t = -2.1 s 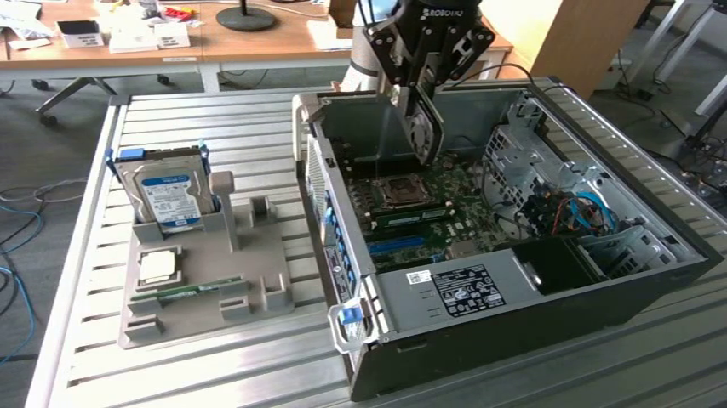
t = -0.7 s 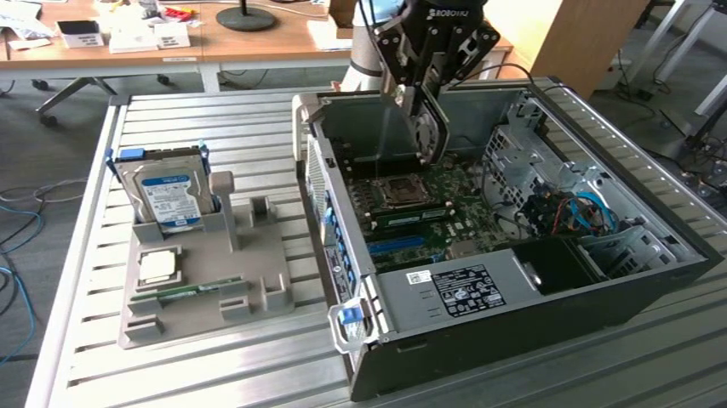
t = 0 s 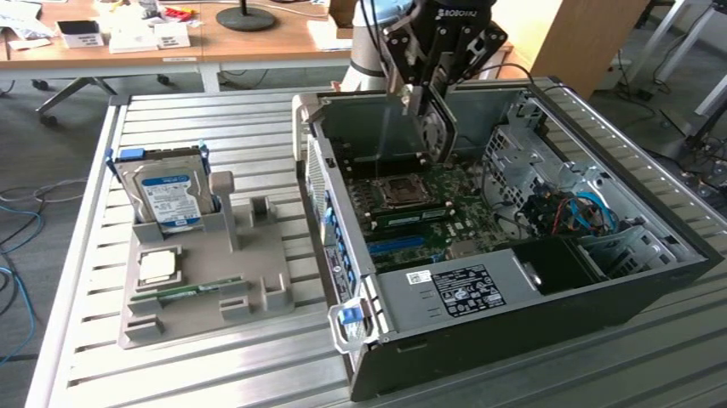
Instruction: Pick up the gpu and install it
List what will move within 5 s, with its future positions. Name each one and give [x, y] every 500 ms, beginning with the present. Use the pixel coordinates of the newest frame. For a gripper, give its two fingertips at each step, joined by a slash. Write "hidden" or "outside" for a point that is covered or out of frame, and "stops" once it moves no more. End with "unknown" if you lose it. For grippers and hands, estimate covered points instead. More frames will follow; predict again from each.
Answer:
graphics card with fan: [431, 117] [440, 116] [451, 115] [461, 114] [463, 114] [465, 114] [467, 113] [471, 112] [478, 109] [484, 108] [491, 107]
gripper: [431, 108]/[418, 109] [440, 108]/[427, 109] [451, 107]/[439, 108] [462, 106]/[449, 107] [464, 106]/[451, 107] [464, 106]/[451, 107] [465, 105]/[453, 107] [470, 105]/[457, 106] [477, 105]/[464, 106] [484, 104]/[472, 105] [491, 103]/[479, 104]

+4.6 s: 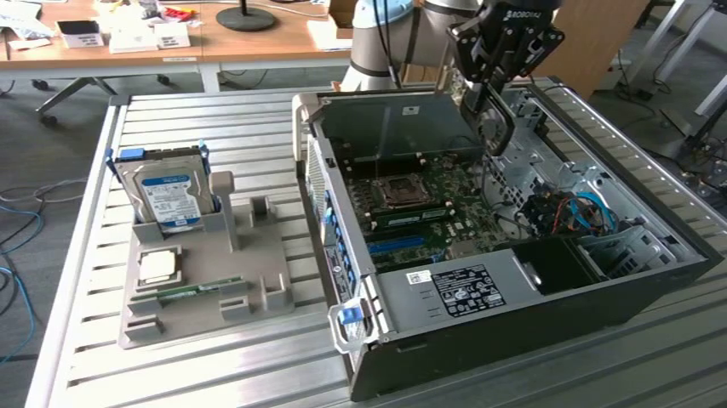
graphics card with fan: [485, 108] [493, 106] [500, 105] [507, 103] [514, 102] [519, 101] [522, 100] stops
gripper: [485, 104]/[473, 105] [493, 103]/[480, 104] [500, 103]/[488, 104] [507, 102]/[495, 103] [515, 101]/[503, 102] [522, 101]/[511, 101] [525, 100]/[514, 101] stops

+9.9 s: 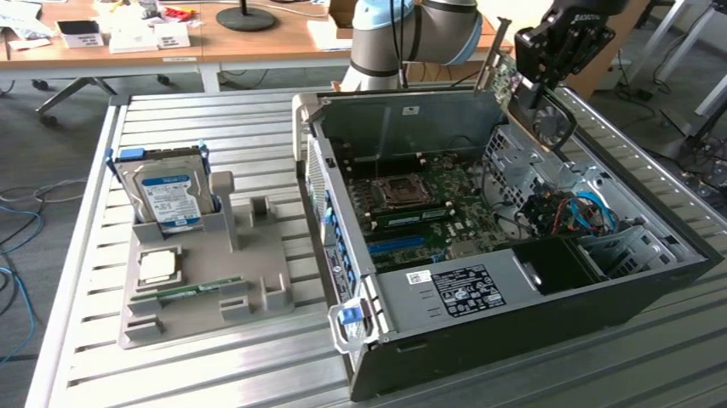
graphics card with fan: [534, 99] [534, 99] [533, 99] [530, 97] [528, 97] [526, 97] [525, 97] [522, 97] stops

